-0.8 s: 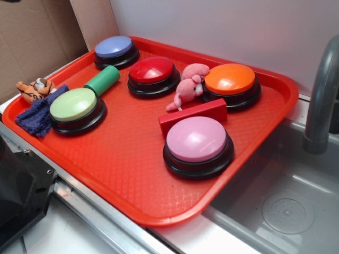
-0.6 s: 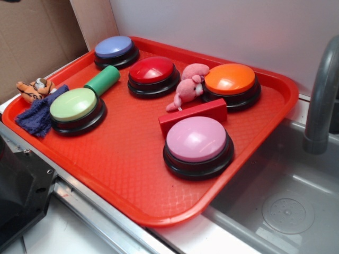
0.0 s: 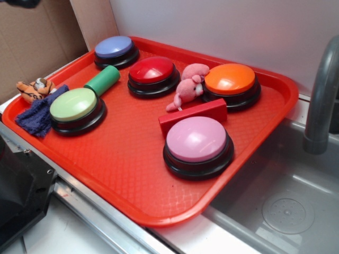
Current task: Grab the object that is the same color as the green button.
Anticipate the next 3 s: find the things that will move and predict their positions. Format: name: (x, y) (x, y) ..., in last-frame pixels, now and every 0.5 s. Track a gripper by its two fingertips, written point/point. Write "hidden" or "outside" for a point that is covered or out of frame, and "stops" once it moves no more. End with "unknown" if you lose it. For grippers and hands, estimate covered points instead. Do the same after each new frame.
green cylinder: (102, 81) (102, 81) (102, 81) (102, 81) (102, 81) (101, 80) (100, 75)
robot's right gripper: (12, 3)/(38, 7) (47, 22)/(76, 24) (75, 41)/(102, 42) (90, 62)/(115, 67) (94, 83)/(117, 89) (96, 92)/(119, 99) (93, 84)/(114, 91)

